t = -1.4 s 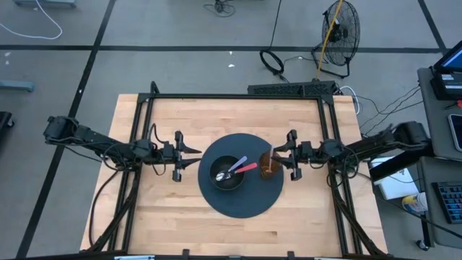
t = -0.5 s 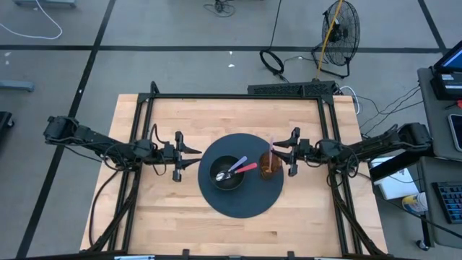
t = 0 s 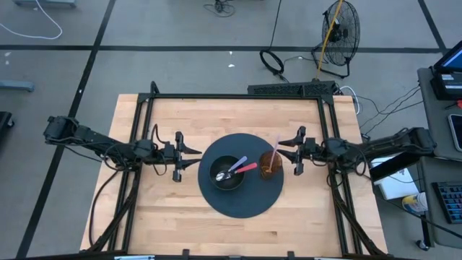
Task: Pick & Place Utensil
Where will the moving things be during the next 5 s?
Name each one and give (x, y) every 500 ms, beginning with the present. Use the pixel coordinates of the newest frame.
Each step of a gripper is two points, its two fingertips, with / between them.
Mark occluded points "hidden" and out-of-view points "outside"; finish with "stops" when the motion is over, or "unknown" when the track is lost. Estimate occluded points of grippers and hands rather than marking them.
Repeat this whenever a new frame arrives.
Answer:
pink-handled utensil: (274, 155) (269, 156) (264, 157) stops
robot's left gripper: (202, 153)/(201, 159) (202, 153)/(202, 159) (202, 151)/(203, 157) (195, 151)/(195, 157) (192, 152)/(192, 158) (186, 152)/(186, 158) (182, 153)/(182, 159) (181, 155)/(180, 161) (181, 161)/(180, 167) stops
robot's right gripper: (276, 149)/(277, 143) (279, 150)/(280, 144) (281, 156)/(281, 149) (286, 155)/(286, 148) (290, 157)/(290, 151) (291, 163)/(290, 156) (291, 166)/(290, 160) stops

